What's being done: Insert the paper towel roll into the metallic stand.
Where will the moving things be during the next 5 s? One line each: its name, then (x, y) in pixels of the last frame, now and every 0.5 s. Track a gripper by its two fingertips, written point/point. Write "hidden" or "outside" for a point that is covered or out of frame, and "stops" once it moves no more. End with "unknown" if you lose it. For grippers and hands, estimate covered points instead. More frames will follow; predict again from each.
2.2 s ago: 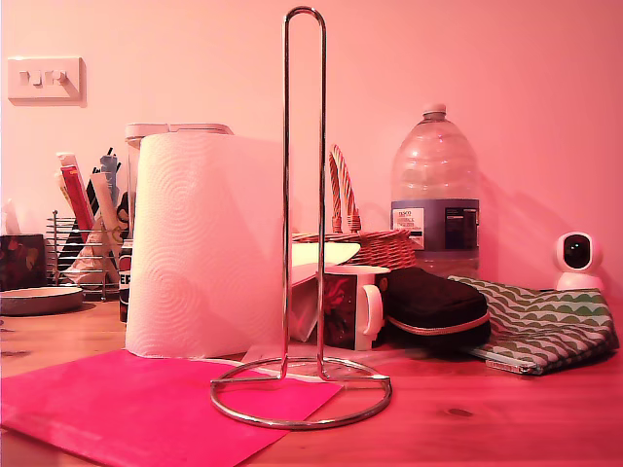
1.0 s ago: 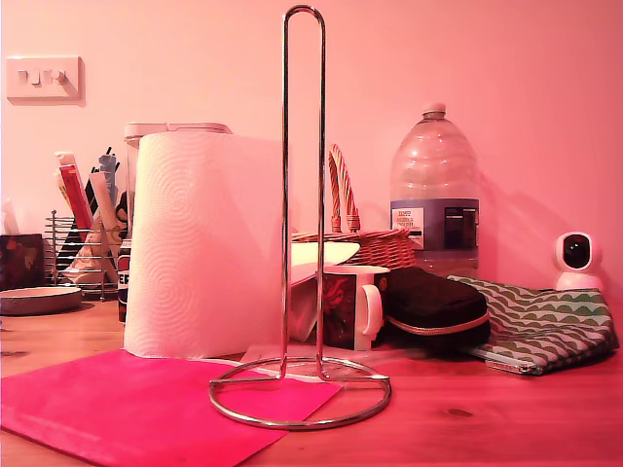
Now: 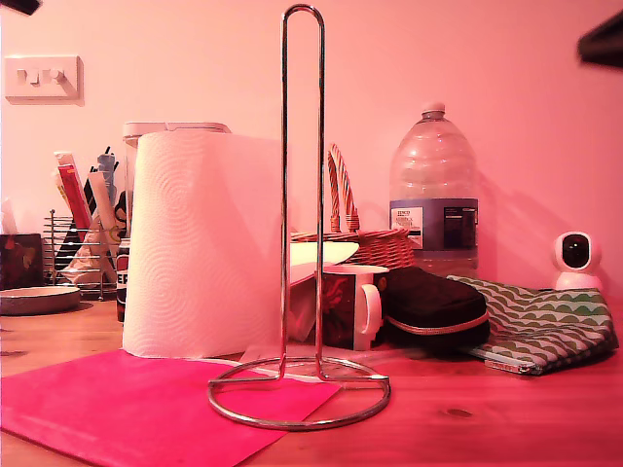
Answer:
left gripper: (32, 13)/(40, 5) (74, 30)/(83, 23) (114, 56)/(123, 48) (154, 82)/(162, 73) (161, 124)/(171, 111) (187, 115)/(194, 102) (186, 119)/(191, 104) (164, 126)/(170, 106) (172, 159)/(182, 137) (176, 167)/(182, 150) (180, 164)/(183, 152)
right gripper: (580, 55)/(578, 46) (528, 88)/(526, 78) (505, 119)/(503, 110) (482, 150)/(480, 142) (480, 165)/(478, 157) (485, 171)/(483, 162) (487, 180)/(485, 171) (491, 195)/(489, 186) stops

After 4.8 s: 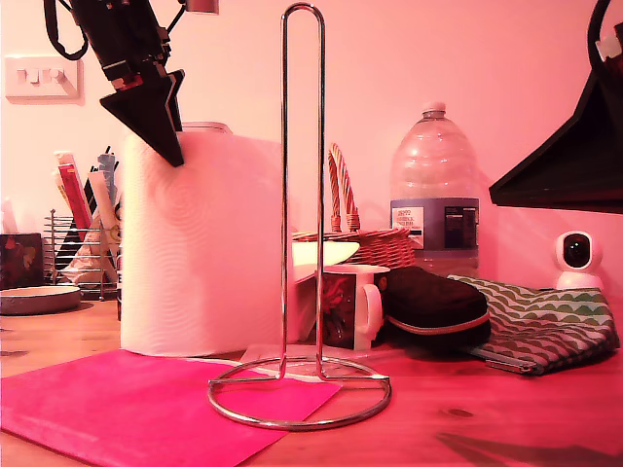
white paper towel roll: (202, 244) (201, 242) (195, 243) (176, 194) (163, 153) (167, 144) (165, 141) (162, 107) (158, 74) (156, 34) (175, 0)
metal wire towel stand: (302, 238) (302, 238) (302, 238) (302, 238) (302, 238) (302, 238) (301, 238) (291, 236) (281, 233) (268, 233) (243, 236)
pink envelope: (158, 405) (154, 405) (146, 404) (140, 402) (135, 401) stops
left gripper: (179, 164)/(183, 152) (182, 163)/(184, 152) (168, 165)/(172, 154) (149, 112)/(153, 100) (136, 68)/(139, 55) (144, 59)/(146, 47) (146, 58)/(148, 46) outside outside outside outside
right gripper: (492, 198)/(490, 190) (492, 198)/(490, 190) (481, 171)/(480, 162) (461, 172)/(463, 172) (433, 191)/(437, 198) (373, 272)/(377, 278) (311, 306)/(318, 309) (297, 319)/(303, 319) (283, 332)/(288, 330) (266, 342)/(270, 339) (245, 348)/(249, 344)

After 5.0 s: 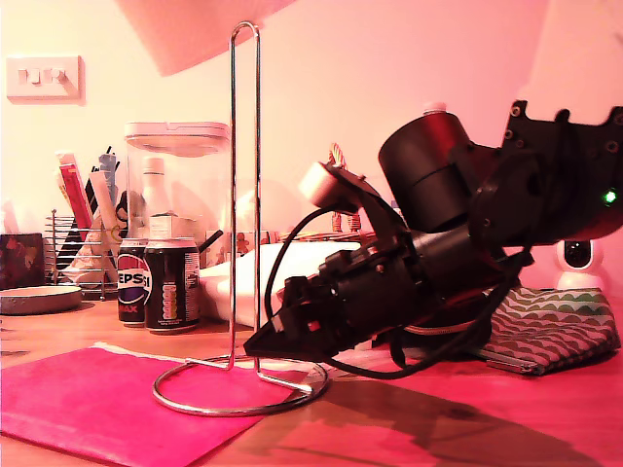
white paper towel roll: (175, 0) hidden hidden (180, 0) (192, 0) (212, 0) (228, 13) (229, 40) (224, 58) (220, 65) (218, 68)
metal wire towel stand: (243, 236) (242, 236) (242, 236) (242, 236) (242, 235) (242, 233) (242, 233) (239, 231) (235, 230) stops
right gripper: (245, 348)/(249, 344) (243, 348)/(247, 344) (244, 348)/(248, 344) (244, 348)/(248, 344) (243, 348)/(247, 344) (243, 347)/(247, 343) (243, 346)/(247, 342) (242, 345)/(246, 341) (241, 350)/(246, 345) (241, 360)/(247, 354) (257, 356)/(264, 351)

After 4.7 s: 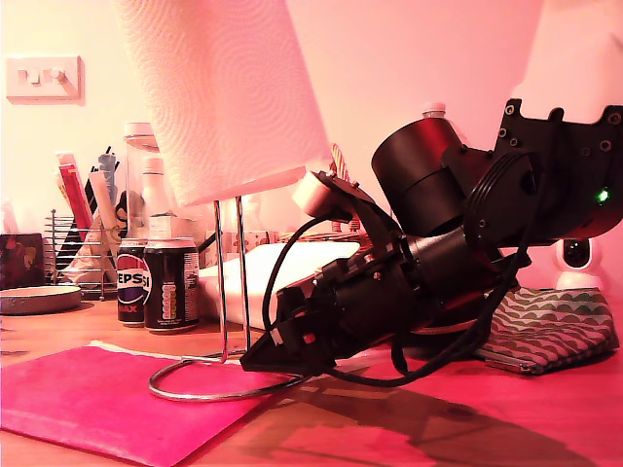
white paper towel roll: (218, 68) (218, 68) (225, 78) (235, 97) (244, 126) (254, 155) (261, 204) (268, 248) stops
metal wire towel stand: (231, 230) (230, 230) (231, 231) (234, 233) (238, 233) (245, 234) stops
left gripper: outside outside outside outside (248, 18)/(251, 5) (253, 28)/(261, 16) (254, 31)/(268, 15) (255, 33)/(271, 14) outside outside outside
right gripper: (241, 364)/(247, 358) (267, 351)/(274, 346) (302, 262)/(309, 260) (341, 130)/(349, 135) (374, 27)/(389, 42) (373, 24)/(389, 39) (373, 20)/(388, 36) (375, 22)/(386, 34) (407, 42)/(412, 49) (491, 62)/(494, 65) (557, 40)/(560, 44)

